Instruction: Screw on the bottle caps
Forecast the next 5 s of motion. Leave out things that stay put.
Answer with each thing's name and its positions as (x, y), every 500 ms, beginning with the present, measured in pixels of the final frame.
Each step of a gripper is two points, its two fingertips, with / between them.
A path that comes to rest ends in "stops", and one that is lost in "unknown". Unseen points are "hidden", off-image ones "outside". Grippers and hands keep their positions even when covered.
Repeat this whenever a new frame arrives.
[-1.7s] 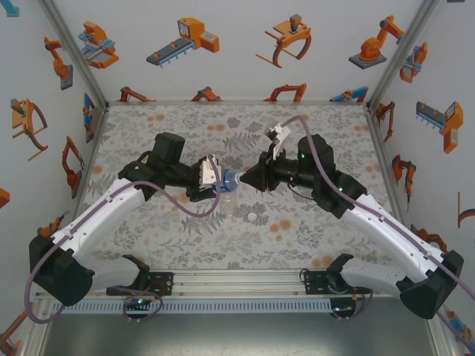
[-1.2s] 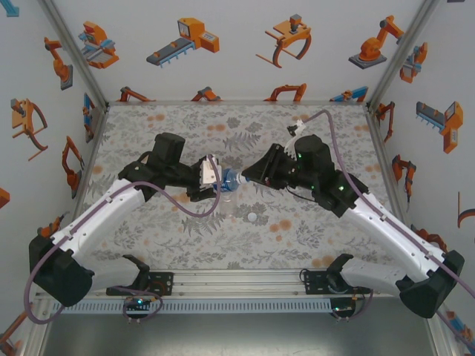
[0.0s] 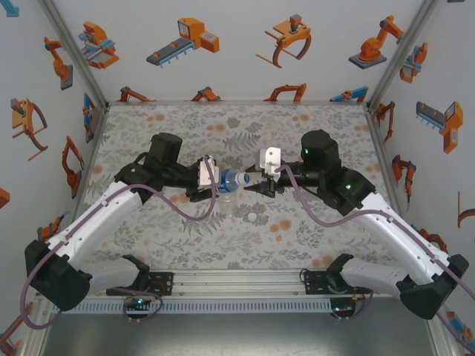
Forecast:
robot's right gripper: (240, 184)/(241, 169) (239, 183)/(239, 170) (237, 174)/(240, 165) (246, 162)/(252, 165) (248, 153)/(257, 157) (239, 166)/(247, 151) (239, 186)/(239, 168) (238, 186)/(238, 175) (238, 170)/(243, 165) (244, 164)/(249, 168) (250, 156)/(261, 154)

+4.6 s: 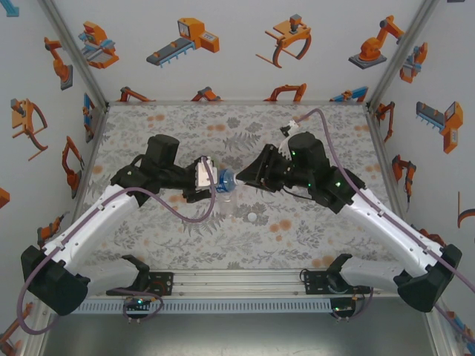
robot's right gripper: (244, 162)/(251, 167) (247, 159)/(258, 152) (239, 184)/(241, 165) (236, 187)/(235, 170) (236, 186)/(236, 175) (238, 168)/(243, 165) (244, 163)/(250, 167) (244, 170)/(251, 155) (241, 189)/(242, 171) (238, 186)/(238, 174) (237, 174)/(241, 166)

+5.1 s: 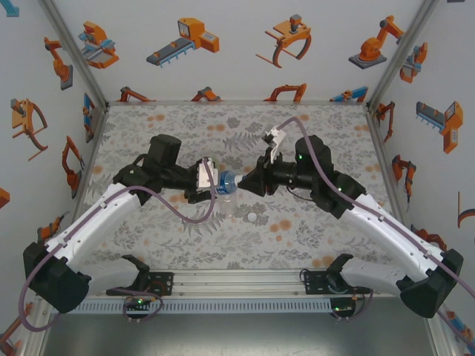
blue-labelled plastic bottle: (223, 183) (225, 184) (226, 185) (226, 185) (225, 185) (225, 185) (226, 184) (227, 181) (228, 177) (231, 173) (255, 155)
white and blue bottle cap: (242, 181) (244, 182) (245, 183) (245, 184) (244, 184) (244, 183) (245, 181) (245, 178) (245, 173) (246, 168) (264, 147)
robot's left gripper: (224, 177)/(223, 195) (224, 177)/(224, 195) (226, 179)/(225, 197) (226, 179)/(225, 197) (226, 180)/(225, 198) (225, 180)/(224, 197) (225, 178)/(225, 195) (226, 175)/(226, 193) (224, 171)/(225, 188) (223, 166)/(226, 191) (222, 161)/(226, 191)
robot's right gripper: (239, 170)/(244, 165) (248, 164)/(253, 168) (248, 170)/(257, 159) (240, 186)/(243, 169) (239, 184)/(240, 173) (239, 174)/(243, 167) (246, 163)/(251, 165) (246, 155)/(252, 160) (242, 158)/(248, 163) (244, 155)/(250, 159) (267, 129)/(275, 132)

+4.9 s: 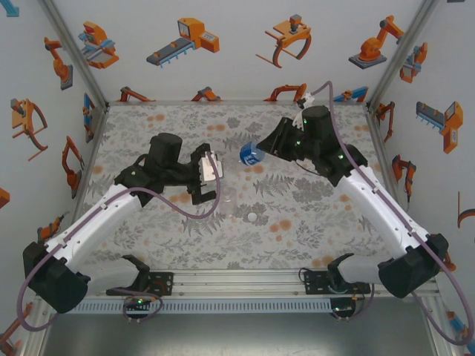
blue-labelled plastic bottle: (251, 154) (272, 159) (281, 148) (281, 145) (282, 144) hidden hidden (283, 142) stops
white and blue bottle cap: (264, 147) hidden hidden hidden hidden hidden hidden (286, 131) stops
robot's left gripper: (223, 161)/(226, 192) (207, 145)/(220, 172) (191, 133)/(210, 153) (190, 131)/(210, 151) (189, 130)/(209, 150) (178, 131)/(201, 148) (173, 160)/(195, 176) (170, 160)/(193, 176) (169, 159)/(192, 176) (173, 160)/(195, 177) (194, 165)/(207, 187)
robot's right gripper: (265, 133)/(271, 136) (270, 137)/(278, 136) (276, 128)/(284, 127) (276, 124)/(285, 123) (274, 127)/(291, 123) (264, 136)/(281, 130) (240, 172)/(253, 163) (219, 187)/(232, 173) (213, 195)/(224, 182) (214, 194)/(224, 183) (218, 182)/(229, 170)

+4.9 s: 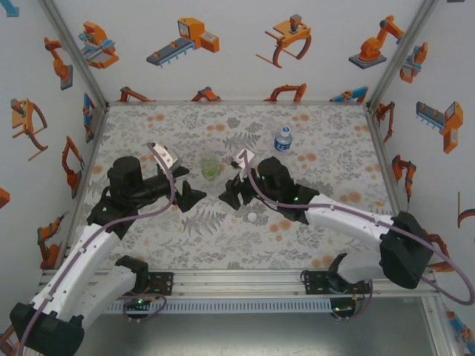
clear plastic bottle: (232, 197) (234, 191) (231, 189) (230, 187) (229, 186) (229, 184) (226, 168) (217, 156) (215, 154) stops
robot's left gripper: (189, 163)/(205, 184) (206, 168)/(213, 195) (225, 174)/(225, 201) (231, 182)/(230, 204) (233, 182)/(231, 202) (235, 183)/(233, 200) (232, 172)/(231, 190) (218, 159)/(221, 175) (214, 158)/(219, 173) (210, 154)/(217, 169) (209, 153)/(216, 168)
robot's right gripper: (217, 186)/(227, 174) (224, 174)/(234, 164) (219, 180)/(226, 167) (221, 175)/(228, 162) (223, 170)/(230, 159) (223, 169)/(231, 158) (233, 168)/(243, 154) (247, 168)/(262, 157) (262, 180)/(276, 177) (261, 194)/(272, 193) (249, 200)/(260, 199)

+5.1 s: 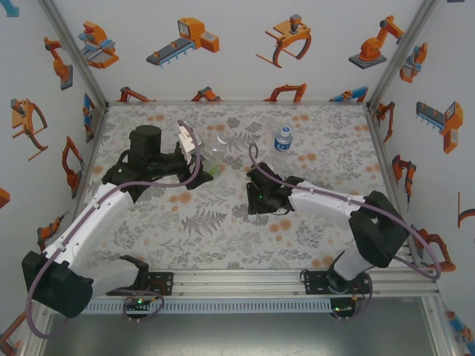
plain white bottle cap: (252, 217) (252, 217) (252, 217) (248, 217) (248, 217) (248, 217) (248, 217) (248, 217) (248, 214) (249, 208) (258, 208)
robot's right gripper: (248, 200)/(258, 199) (245, 203)/(254, 202) (245, 205)/(254, 204) (237, 201)/(247, 200) (240, 206)/(250, 205) (239, 205)/(250, 204) (239, 204)/(251, 202) (240, 206)/(252, 204) (243, 206)/(248, 205) (243, 193)/(248, 194) (258, 194)/(264, 197)

